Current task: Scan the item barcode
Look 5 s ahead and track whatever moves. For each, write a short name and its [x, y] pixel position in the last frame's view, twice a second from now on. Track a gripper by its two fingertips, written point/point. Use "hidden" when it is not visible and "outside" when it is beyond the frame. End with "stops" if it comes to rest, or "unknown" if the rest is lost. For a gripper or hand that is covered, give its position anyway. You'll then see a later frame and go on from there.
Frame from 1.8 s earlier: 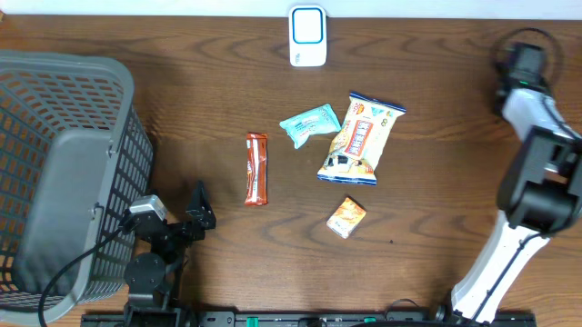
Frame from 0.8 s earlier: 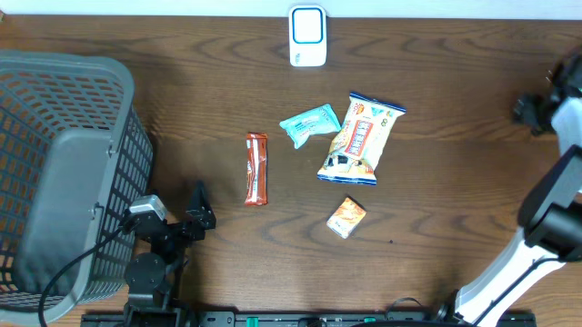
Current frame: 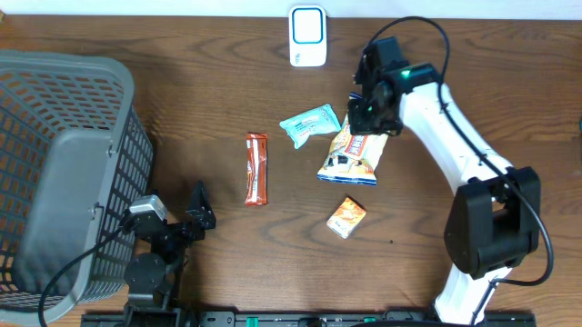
cream snack bag with blue edges: [361, 139] [364, 156] [372, 166] [376, 162] [380, 157] [383, 154] [383, 154] [384, 153] [377, 159] [362, 171] [346, 165]
robot's right gripper: [358, 127]/[358, 127] [366, 160]/[367, 160] [347, 130]/[347, 130] [334, 172]/[334, 172] [384, 180]/[386, 180] [404, 147]/[422, 146] [361, 150]/[395, 146] [354, 154]/[389, 147] [379, 156]/[384, 154] [356, 178]/[356, 178] [339, 170]/[340, 170]

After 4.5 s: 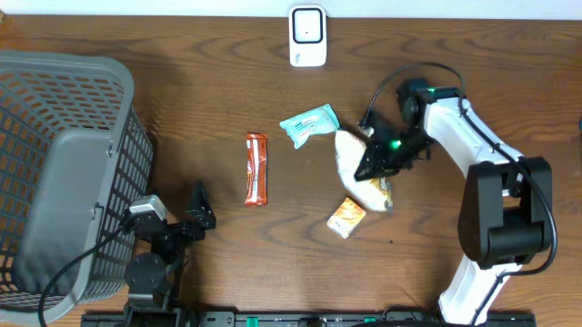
cream snack bag with blue edges: [362, 171] [346, 165] [345, 148] [344, 132] [362, 78] [358, 25] [370, 22] [382, 20] [471, 66] [560, 113] [559, 114]
robot's right gripper: [356, 178]/[356, 178] [339, 170]/[340, 170] [335, 184]/[335, 184] [340, 162]/[340, 162] [361, 83]/[361, 83] [350, 39]/[350, 38] [342, 32]/[343, 32] [386, 33]/[386, 33] [523, 57]/[523, 57] [550, 96]/outside [513, 5]/[558, 34]

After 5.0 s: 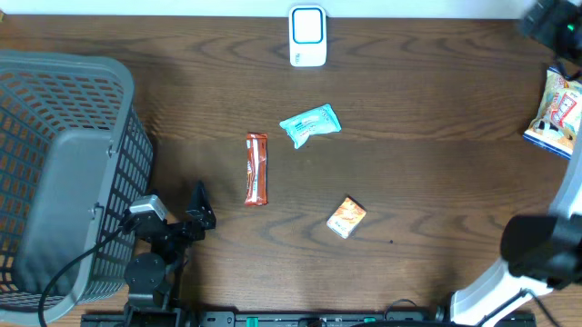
light teal packet: [310, 124] [310, 124] [310, 124] [313, 130] [313, 130] hidden hidden [352, 158] [352, 158] [352, 158] [349, 168]
robot's right gripper: [525, 8]/[571, 35] [377, 71]/[383, 75] [314, 123]/[314, 123] [317, 121]/[319, 121] [293, 96]/[293, 96] [325, 152]/[325, 152] [321, 144]/[340, 128] [348, 141]/[348, 141] [321, 163]/[351, 147] [343, 164]/[368, 149] [369, 161]/[370, 161]

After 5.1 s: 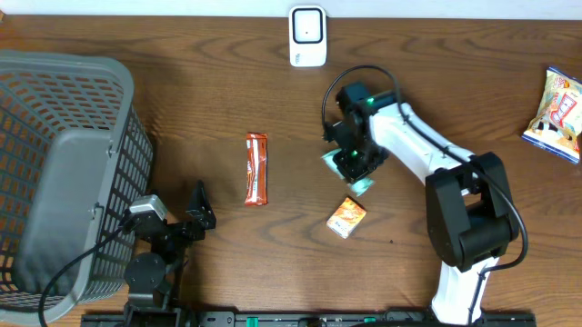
light teal packet: [347, 172] [339, 155] [330, 138] [322, 122] [323, 56] [321, 21] [390, 44] [506, 89] [509, 91] [512, 92] [515, 94]
robot's right gripper: [348, 178]/[348, 178] [323, 195]/[323, 195] [320, 192]/[320, 191] [322, 126]/[323, 125] [337, 67]/[338, 67] [333, 38]/[333, 38] [359, 51]/[359, 51] [515, 78]/[517, 78] [496, 50]/[546, 57] [447, 60]/[507, 78] [387, 154]/[444, 167]

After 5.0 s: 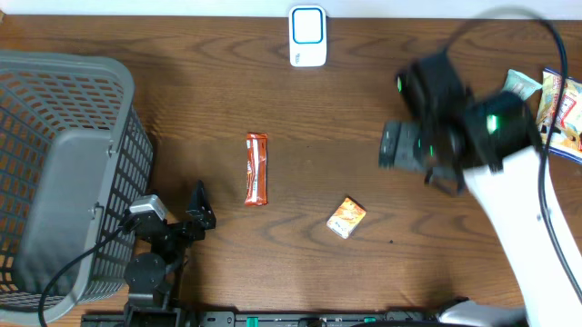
small orange tissue pack: [346, 217] [346, 217] [346, 217] [345, 217] [329, 204] [318, 203] [318, 165] [318, 102] [318, 38] [307, 13] hidden
robot's right gripper: [387, 154]/[444, 167] [344, 213]/[371, 220] [343, 219]/[364, 225] [344, 219]/[358, 223] [332, 200]/[332, 200] [322, 200]/[322, 200] [322, 171]/[322, 171] [332, 102]/[332, 102] [325, 24]/[325, 24] [307, 14]/[307, 14] [367, 16]/[367, 16]

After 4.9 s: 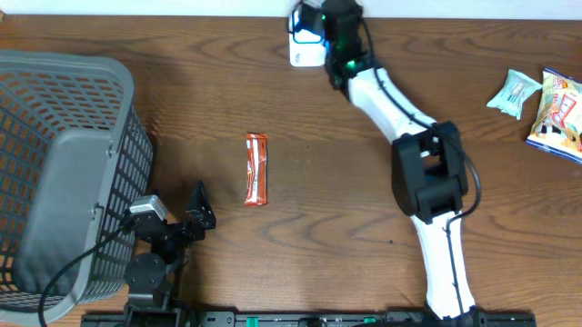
robot's right gripper: [345, 2]/[345, 2] [479, 59]/[479, 59] [544, 94]/[544, 94] [540, 54]/outside [344, 41]/[377, 40] [255, 156]/[255, 156] [263, 170]/[263, 170] [266, 178]/[266, 178] [255, 168]/[259, 166] [251, 153]/[271, 147] [253, 163]/[263, 161]

